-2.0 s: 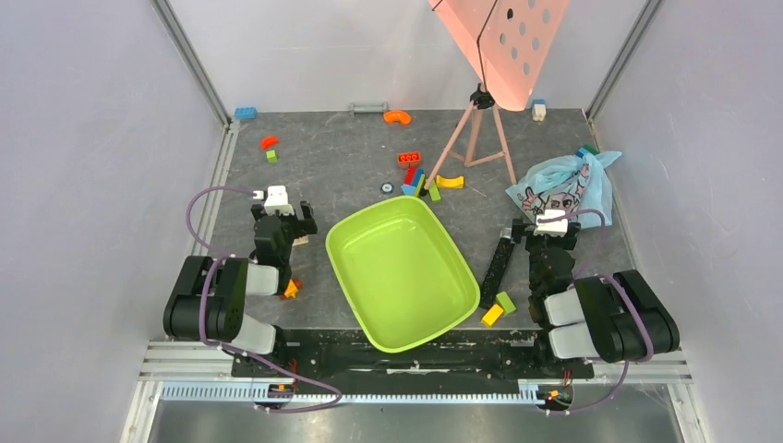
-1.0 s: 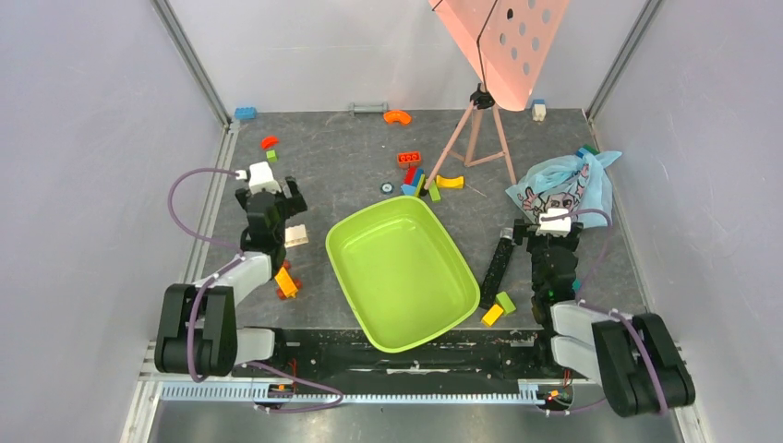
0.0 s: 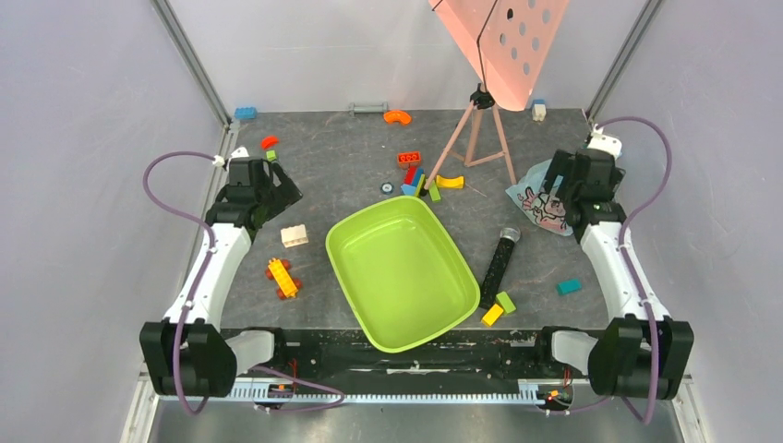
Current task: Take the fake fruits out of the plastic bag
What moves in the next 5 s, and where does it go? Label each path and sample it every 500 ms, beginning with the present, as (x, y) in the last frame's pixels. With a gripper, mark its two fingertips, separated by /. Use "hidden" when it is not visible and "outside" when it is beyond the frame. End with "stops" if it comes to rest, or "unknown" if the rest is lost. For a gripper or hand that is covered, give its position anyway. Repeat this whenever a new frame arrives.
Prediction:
light blue printed plastic bag: (564, 191) (562, 193) (560, 194) (561, 196) (561, 197) (563, 197) (561, 193) (513, 198) (461, 227) (424, 262) (416, 268)
robot's left gripper: (268, 212)/(296, 193) (273, 215)/(302, 199) (275, 218)/(304, 203) (283, 216)/(311, 204) (293, 212)/(321, 204) (294, 214)/(322, 205) (299, 214)/(327, 208) (326, 216)/(355, 220) (351, 214)/(377, 225) (387, 238)/(410, 257) (377, 247)/(403, 265)
robot's right gripper: (553, 181)/(591, 194) (567, 169)/(602, 186) (567, 187)/(580, 193) (581, 175)/(584, 177) (569, 176)/(601, 192) (581, 190)/(581, 191) (585, 172)/(585, 172) (533, 173)/(534, 173) (464, 214)/(464, 214) (418, 256)/(418, 256) (419, 254)/(419, 254)

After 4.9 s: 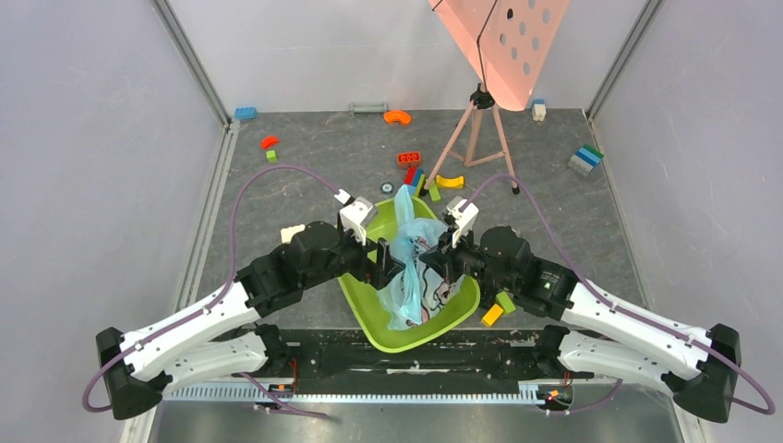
light blue printed plastic bag: (416, 268) (415, 268) (412, 268) (412, 267) (412, 267) (403, 270) (401, 271) (401, 273) (401, 273) (402, 273) (403, 252)
robot's left gripper: (379, 246)/(404, 264) (382, 251)/(404, 266) (398, 259)/(400, 260) (386, 255)/(386, 255) (372, 253)/(372, 253) (371, 256)/(371, 256) (377, 259)/(377, 259) (379, 262)/(379, 262) (379, 262)/(379, 262) (377, 260)/(377, 260) (354, 244)/(354, 244)
robot's right gripper: (420, 255)/(420, 255) (419, 255)/(419, 255) (418, 258)/(418, 258) (434, 247)/(435, 247) (455, 246)/(455, 246) (443, 254)/(473, 235) (418, 258)/(428, 222) (404, 244)/(404, 207) (401, 247)/(398, 230) (401, 244)/(401, 244) (418, 214)/(418, 214)

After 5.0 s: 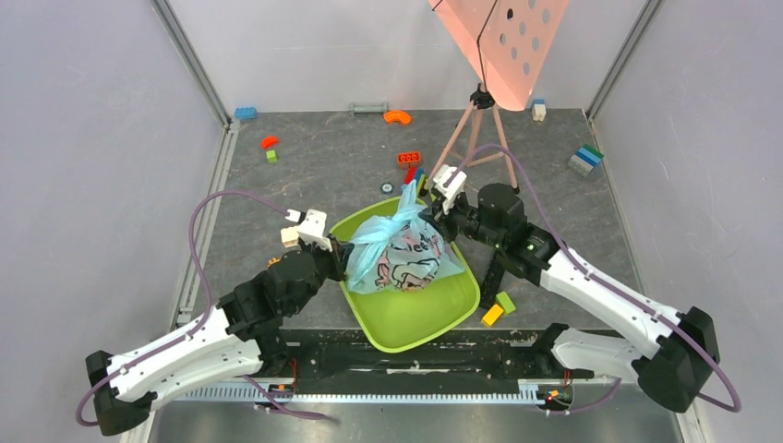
robot's right gripper: (421, 212)/(421, 212) (453, 212)/(454, 212) (462, 228)/(464, 228) (427, 232)/(445, 199) (417, 227)/(416, 188) (417, 240)/(412, 207) (418, 227)/(416, 212) (420, 217)/(420, 215) (430, 214)/(431, 213) (438, 212)/(439, 212) (456, 221)/(456, 221)

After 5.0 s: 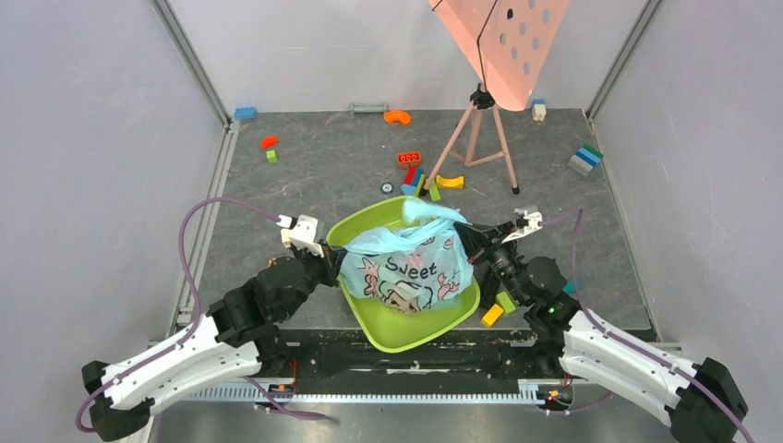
robot's left gripper: (346, 248)/(346, 248) (339, 231)/(368, 244) (387, 223)/(411, 251) (417, 225)/(435, 254) (418, 229)/(428, 245) (417, 229)/(419, 231) (390, 223)/(390, 223) (391, 229)/(391, 229) (390, 228)/(390, 229) (394, 214)/(411, 235) (411, 210)/(411, 210)
robot's right gripper: (456, 221)/(456, 221) (455, 222)/(455, 222) (448, 223)/(448, 223) (446, 226)/(446, 226) (445, 228)/(446, 227) (449, 225)/(450, 225) (454, 223)/(455, 222) (430, 230)/(454, 204) (430, 192)/(431, 191) (422, 200)/(422, 200) (428, 198)/(428, 198)

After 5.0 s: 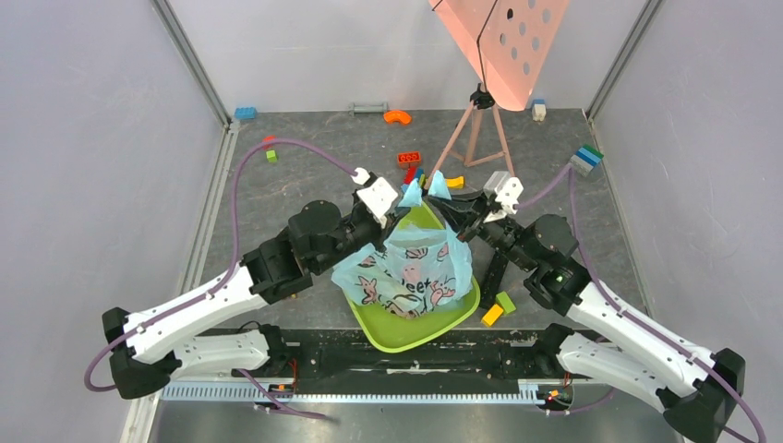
light blue printed plastic bag: (403, 267) (388, 220) (389, 239) (397, 260) stops
red fake fruit: hidden hidden (387, 230) (403, 257) (404, 255) (405, 254) (404, 253) (401, 253) (397, 254) (399, 257) (401, 261)
robot's left gripper: (410, 207)/(410, 207) (359, 139)/(359, 139) (357, 194)/(357, 194) (360, 220)/(360, 220) (367, 219)/(367, 219) (371, 223)/(371, 223) (371, 224)/(371, 224) (367, 218)/(367, 218) (370, 223)/(370, 223) (370, 229)/(370, 229) (361, 218)/(372, 235)
robot's right gripper: (429, 195)/(430, 195) (420, 131)/(420, 131) (449, 192)/(449, 192) (442, 220)/(460, 207) (430, 206)/(463, 182) (425, 196)/(458, 168) (370, 164)/(402, 129) (383, 232)/(383, 231) (389, 252)/(390, 252) (390, 259)/(390, 259) (409, 298)/(410, 298)

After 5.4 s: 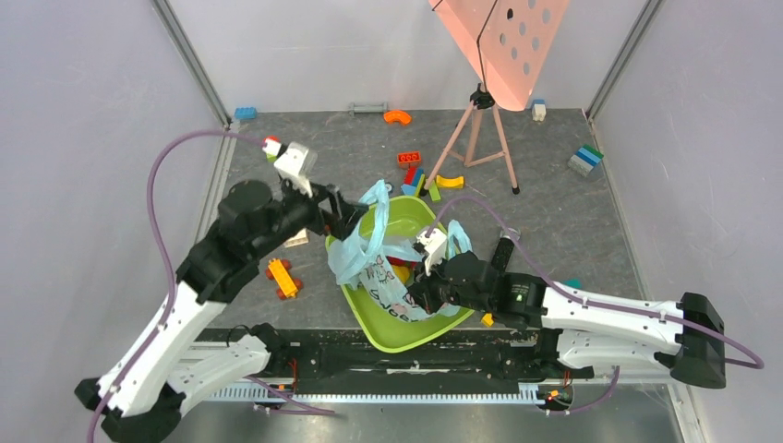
robot's left gripper: (335, 191)/(367, 206) (292, 206)/(329, 212) (325, 176)/(357, 188) (327, 161)/(360, 166) (340, 169)/(366, 175) (403, 236)/(424, 251) (405, 261)/(405, 261) (418, 254)/(418, 254) (411, 265)/(411, 265) (403, 276)/(403, 276) (380, 293)/(380, 293)
robot's right gripper: (402, 291)/(402, 291) (400, 290)/(400, 290) (400, 286)/(400, 286) (401, 280)/(401, 280) (401, 279)/(401, 279) (403, 276)/(403, 276) (407, 272)/(408, 272) (407, 271)/(407, 271) (407, 273)/(407, 272) (412, 269)/(412, 269) (432, 245)/(432, 245)

